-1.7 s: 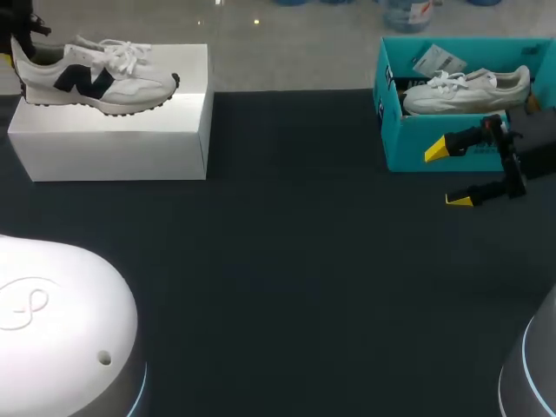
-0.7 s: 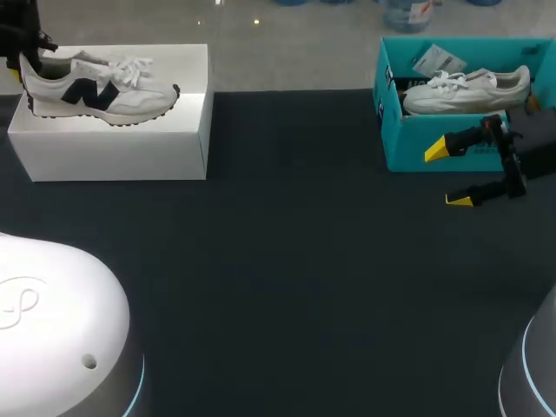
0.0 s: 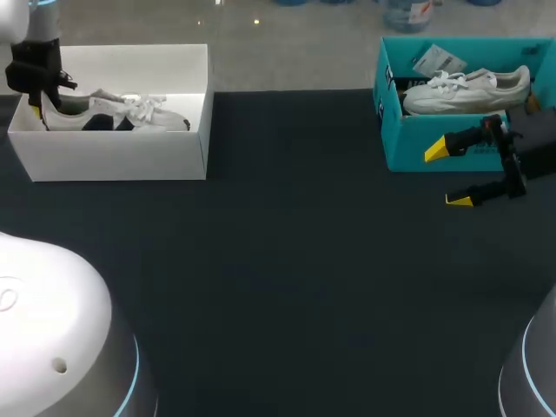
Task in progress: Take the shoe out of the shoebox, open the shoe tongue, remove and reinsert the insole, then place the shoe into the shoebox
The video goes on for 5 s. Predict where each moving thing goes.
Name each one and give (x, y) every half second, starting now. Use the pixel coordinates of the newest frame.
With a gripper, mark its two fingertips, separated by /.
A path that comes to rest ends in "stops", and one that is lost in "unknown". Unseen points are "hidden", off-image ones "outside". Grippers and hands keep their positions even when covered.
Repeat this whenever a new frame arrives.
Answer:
white sneaker with black logo: (114, 120) (114, 128) (115, 136) stops
robot's left gripper: (50, 119)/(44, 117) (56, 137)/(50, 135) (67, 123)/(39, 118) (79, 82)/(36, 84) (81, 72)/(37, 75) stops
robot's right gripper: (426, 161)/(445, 198) (426, 161)/(445, 198) (426, 161)/(445, 198) (426, 161)/(445, 198) (510, 141)/(540, 168) outside (549, 77)/outside (540, 50)/outside (533, 39)/outside (511, 49)/(553, 50) (508, 70)/(547, 70)

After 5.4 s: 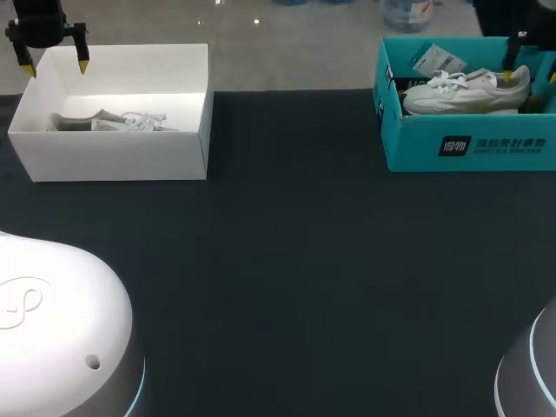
plain white sneaker: (468, 96) (468, 96) (468, 97) (469, 100) (477, 91) (477, 66) (463, 45) (449, 33) (442, 57) (441, 71) (415, 94)
robot's right gripper: (509, 80)/(546, 80) (506, 86)/(542, 86) (502, 98)/(534, 98) (519, 101)/(525, 101) (524, 89)/(530, 90) (546, 46)/(552, 46) (532, 18)/(538, 18) (523, 40)/(530, 40) (517, 56)/(524, 56) (519, 56)/(526, 56) (497, 74)/(504, 74)

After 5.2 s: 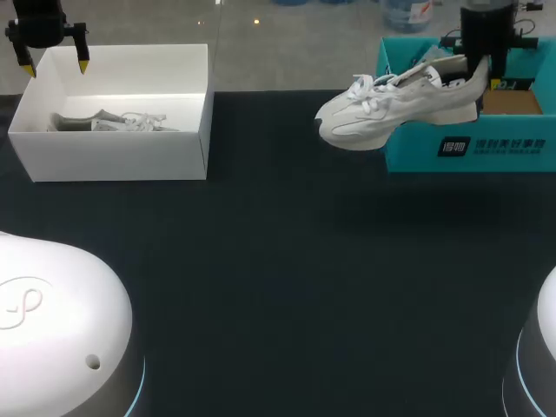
plain white sneaker: (402, 103) (358, 151) (324, 196) (311, 222) (300, 236) (282, 276) (274, 302) stops
robot's right gripper: (480, 89)/(487, 89) (435, 140)/(441, 141) (413, 184)/(420, 185) (399, 207)/(406, 207) (397, 208)/(405, 208) (362, 258)/(369, 258) (350, 288)/(357, 288) (323, 276)/(362, 273) (346, 263)/(392, 247) (360, 261)/(404, 247) (363, 261)/(405, 248)

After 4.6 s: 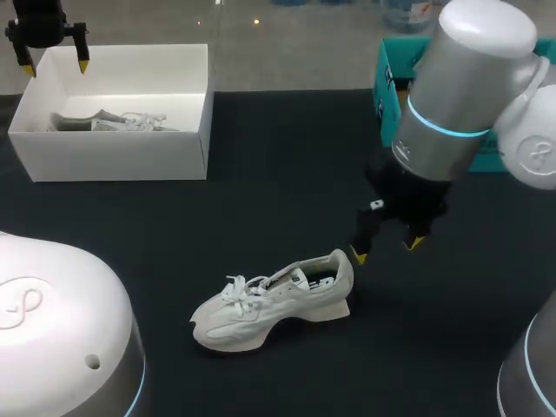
robot's right gripper: (361, 261)/(404, 247) (363, 261)/(405, 247) (357, 242)/(387, 215) (376, 256)/(394, 222) (415, 273)/(411, 233) (430, 276)/(420, 233) (479, 303)/(466, 259) (480, 309)/(473, 264) (481, 304)/(474, 260) (482, 304)/(474, 260) (457, 300)/(449, 256)

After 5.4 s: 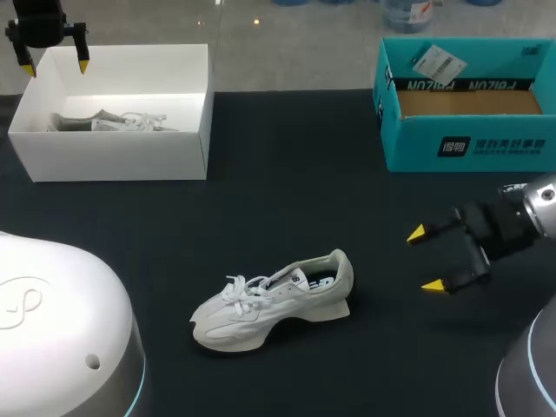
plain white sneaker: (273, 303) (273, 303) (273, 303) (273, 303) (275, 299) (278, 293) (283, 284) stops
robot's right gripper: (424, 288)/(411, 246) (380, 284)/(367, 245) (351, 294)/(338, 257) (338, 303)/(321, 266) (328, 308)/(315, 276) (331, 304)/(325, 272) (336, 302)/(334, 268) (338, 304)/(338, 271) stops

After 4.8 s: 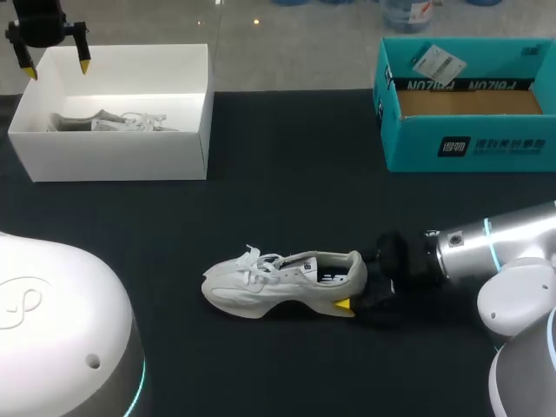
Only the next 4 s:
robot's left gripper: (82, 72)/(38, 77) (80, 86)/(38, 97) (80, 91)/(47, 111) (113, 111)/(96, 137) (134, 138)/(143, 166) (127, 138)/(147, 163) (124, 156)/(159, 176) (156, 203)/(205, 217) (196, 230)/(244, 243)

